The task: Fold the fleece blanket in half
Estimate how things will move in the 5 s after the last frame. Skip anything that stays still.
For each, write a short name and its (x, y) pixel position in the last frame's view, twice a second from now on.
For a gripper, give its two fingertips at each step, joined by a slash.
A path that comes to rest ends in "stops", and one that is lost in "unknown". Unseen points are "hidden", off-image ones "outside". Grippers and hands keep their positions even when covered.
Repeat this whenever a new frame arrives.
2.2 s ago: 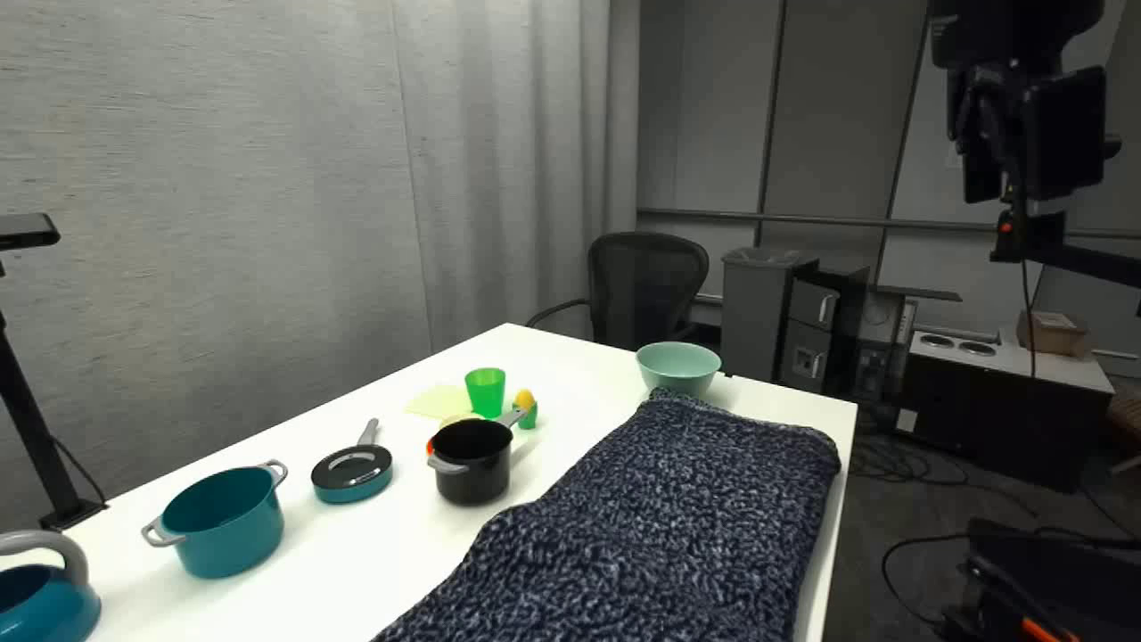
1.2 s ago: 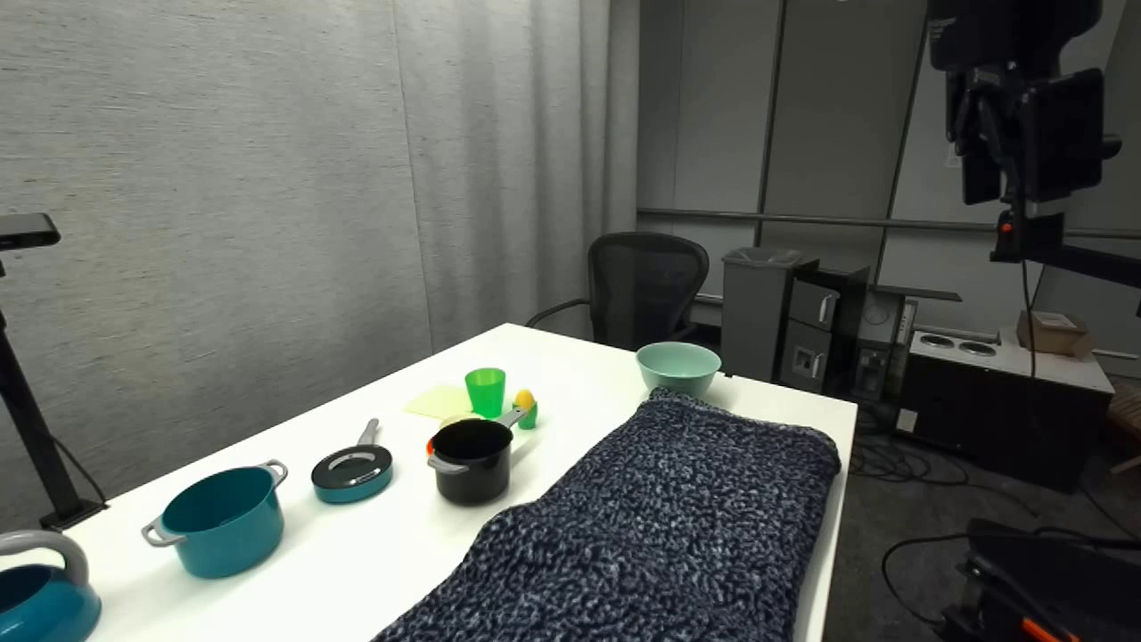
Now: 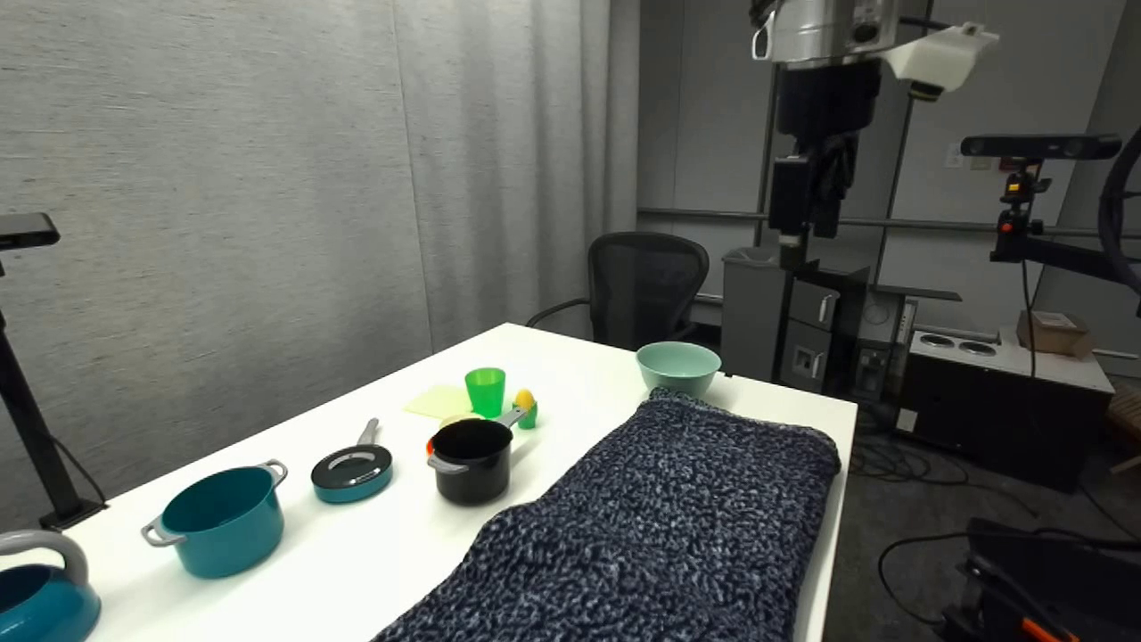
gripper: (825, 235)/(794, 266) (805, 260)/(773, 290) (765, 247)/(720, 270) (752, 286)/(697, 302) (754, 307)/(700, 326) (754, 307)/(699, 325) (761, 318)/(707, 337) (769, 355)/(720, 372) (763, 401)/(724, 422) (779, 401)/(746, 426) (784, 431)/(746, 454)

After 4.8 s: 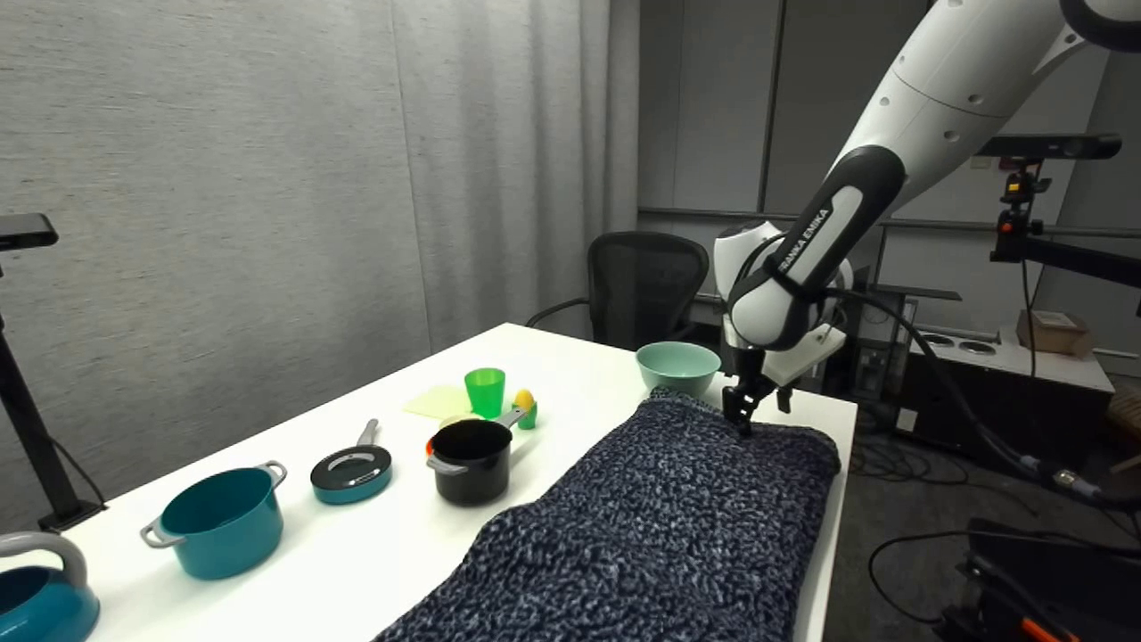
dark blue speckled fleece blanket: (642, 549) (642, 549) (642, 547) (637, 543) (632, 539) (624, 541) (617, 553) (606, 562) (598, 565) (596, 579) (592, 590)
gripper: (786, 411)/(751, 435) (779, 445)/(739, 466) (768, 440)/(750, 448) (745, 419)/(745, 419) (696, 401)/(696, 401) (648, 414)/(648, 414) (615, 477)/(615, 477) (560, 530)/(560, 530) (529, 572)/(529, 572) (543, 640)/(543, 640) outside

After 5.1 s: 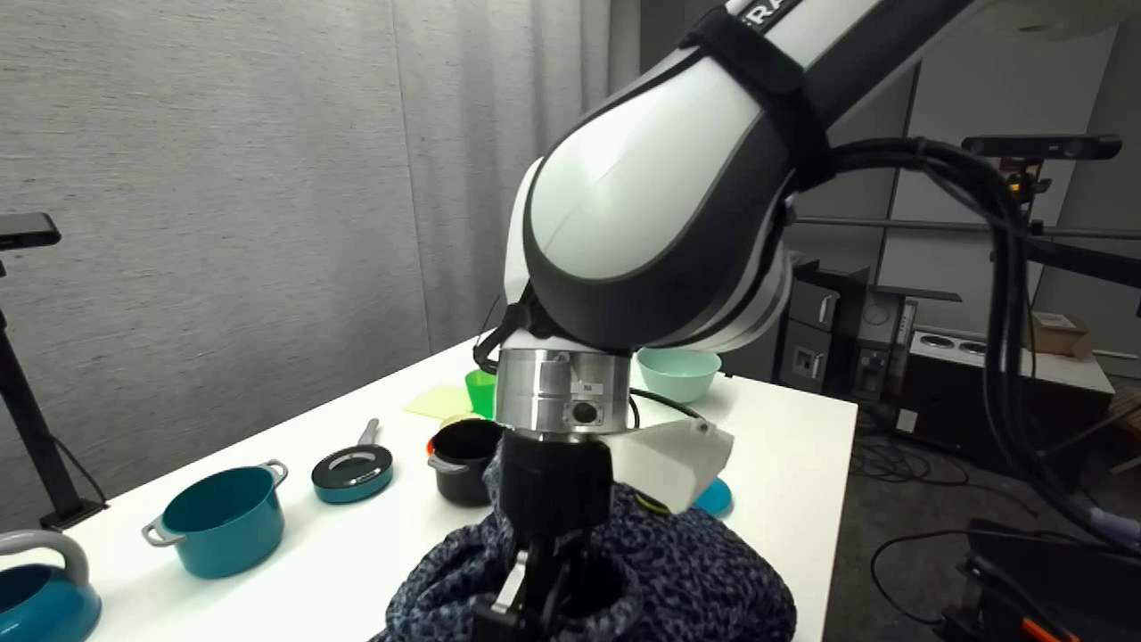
dark blue speckled fleece blanket: (592, 592) (592, 595) (592, 596) (593, 591) (596, 582) (598, 571) (599, 569) (599, 571) (598, 575) (591, 576) (578, 578)
gripper: outside outside outside outside outside (516, 507)/(431, 554) (596, 403)/(534, 437) (587, 460)/(524, 485) (557, 502)/(523, 516) (530, 540)/(528, 541) (495, 576)/(493, 578)

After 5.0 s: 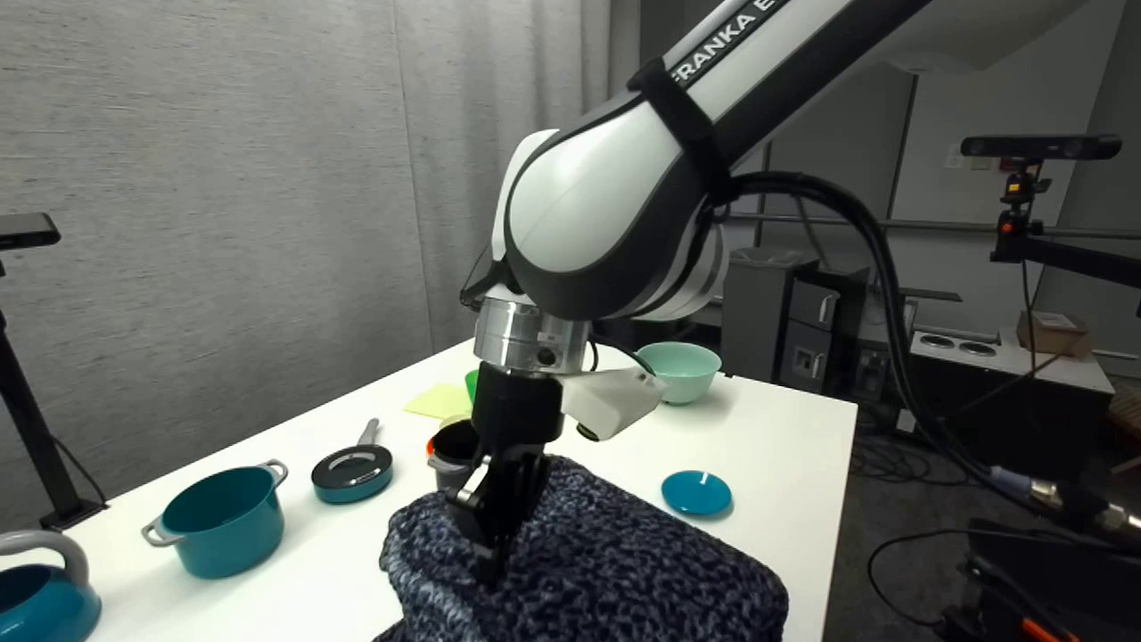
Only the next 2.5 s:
dark blue speckled fleece blanket: (578, 578) (560, 590) (542, 603) stops
gripper: (495, 576)/(493, 578) outside outside outside (496, 518)/(450, 598) (558, 373)/(523, 426)

